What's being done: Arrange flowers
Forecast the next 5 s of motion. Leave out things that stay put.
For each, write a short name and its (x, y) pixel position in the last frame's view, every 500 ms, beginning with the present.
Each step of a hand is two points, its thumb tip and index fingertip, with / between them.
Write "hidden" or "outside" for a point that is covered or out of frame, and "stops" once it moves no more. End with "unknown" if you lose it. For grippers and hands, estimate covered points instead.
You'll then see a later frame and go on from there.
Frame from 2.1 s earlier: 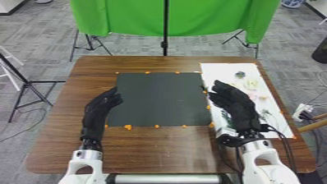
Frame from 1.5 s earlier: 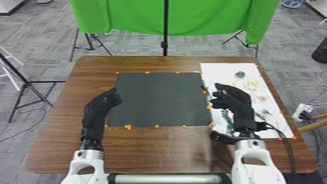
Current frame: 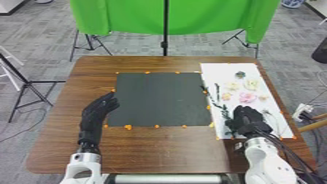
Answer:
green leafy sprig: (228, 121) (234, 120) (207, 103) (154, 102) (141, 105) (138, 109) (136, 111) (135, 111) stops
left robot hand: (119, 105)/(113, 93) (117, 106)/(112, 93) (88, 99)/(84, 88) (83, 100)/(78, 89) (89, 99)/(85, 88) (97, 98)/(93, 87) (99, 98)/(95, 87) (98, 101)/(93, 90) (98, 101)/(92, 90) (97, 102)/(91, 91) (95, 104)/(90, 93)
right robot hand: (226, 123)/(236, 110) (231, 122)/(236, 112) (202, 101)/(208, 93) (148, 100)/(153, 91) (132, 102)/(141, 91) (128, 101)/(140, 91) (126, 105)/(139, 94) (126, 113)/(139, 100) (136, 110)/(145, 97) (187, 109)/(200, 97) (249, 110)/(266, 98)

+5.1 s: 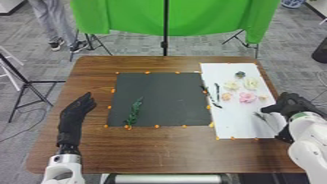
thin branched stem with green buds: (269, 122) (249, 111) (225, 97) (172, 99) (155, 107) (153, 109) (154, 111) stops
left robot hand: (95, 104)/(90, 93) (96, 105)/(91, 93) (98, 105)/(92, 94) (100, 105)/(95, 93) (103, 105)/(98, 94) (105, 106)/(100, 94) (106, 106)/(101, 94) stops
right robot hand: (262, 110)/(279, 99) (246, 106)/(258, 99) (226, 96)/(232, 92) (175, 97)/(180, 92) (154, 104)/(160, 98) (152, 105)/(158, 100) (150, 107)/(157, 102) (153, 106)/(164, 100) (161, 105)/(175, 98) (162, 109)/(177, 100) (170, 107)/(186, 97)

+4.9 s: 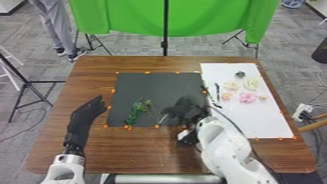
long dark green stem: (211, 97) (211, 97) (211, 97) (211, 97) (210, 99) (199, 104) (184, 109) (181, 112) stops
short dark green stem: (218, 92) (218, 92) (218, 92) hidden hidden hidden (189, 107) (189, 110) stops
right robot hand: (162, 112)/(178, 102) (202, 88)/(218, 77) (206, 91)/(221, 80) (207, 96)/(215, 86) (207, 99)/(211, 90) (198, 101)/(203, 94) (186, 106)/(192, 98) (184, 110)/(192, 100) (194, 103)/(203, 95) (213, 103)/(217, 94) (207, 96)/(208, 88)

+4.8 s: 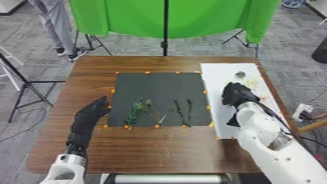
peach flower head: hidden hidden hidden hidden (114, 109) (109, 114) (109, 114) hidden hidden hidden hidden
left robot hand: (110, 109)/(106, 97) (91, 107)/(85, 95) (77, 104)/(69, 94) (82, 103)/(74, 92) (85, 102)/(77, 91) (87, 103)/(79, 92) (73, 112)/(61, 102) (75, 111)/(64, 101) (77, 110)/(66, 99) (80, 108)/(69, 98) (80, 108)/(69, 98)
right robot hand: (224, 102)/(225, 94) (183, 87)/(183, 78) (137, 79)/(135, 71) (110, 101)/(105, 93) (115, 107)/(112, 99) (115, 99)/(114, 85) (161, 55)/(163, 44) (144, 78)/(144, 68) (127, 102)/(125, 92) (110, 126)/(106, 116) (109, 118)/(104, 109)

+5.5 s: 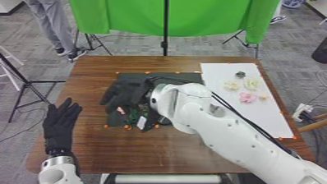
pink flower head: (248, 98) (248, 98) (248, 98) (248, 98) hidden (164, 64) (137, 78) (135, 89) (138, 96) stops
left robot hand: (81, 108)/(70, 98) (82, 108)/(68, 97) (84, 108)/(71, 96) (84, 108)/(71, 97) (84, 108)/(71, 97) (85, 107)/(72, 96) (87, 105)/(74, 94) (89, 104)/(76, 92) (91, 103)/(78, 91) (90, 104)/(77, 92) (88, 105)/(76, 94)
right robot hand: (108, 110)/(102, 102) (213, 41)/(218, 28) (242, 88)/(250, 81) (243, 103)/(246, 96) (239, 82)/(241, 75) (163, 66)/(161, 57) (136, 80)/(132, 72) (135, 90)/(132, 82) (136, 93)/(132, 83) (179, 84)/(180, 73) (234, 72)/(241, 60)

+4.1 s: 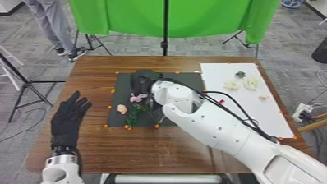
small pale peach rosebud: (263, 98) (263, 98) (263, 98) (263, 98) hidden hidden hidden hidden (145, 104) stops
right robot hand: (135, 94)/(132, 83) (190, 82)/(193, 70) (245, 70)/(254, 57) (255, 96)/(267, 84) (262, 97)/(265, 91) (198, 70)/(199, 63) (153, 89)/(151, 81) (145, 101)/(141, 93) (145, 102)/(141, 92) (152, 89)/(152, 78) (209, 81)/(217, 69)

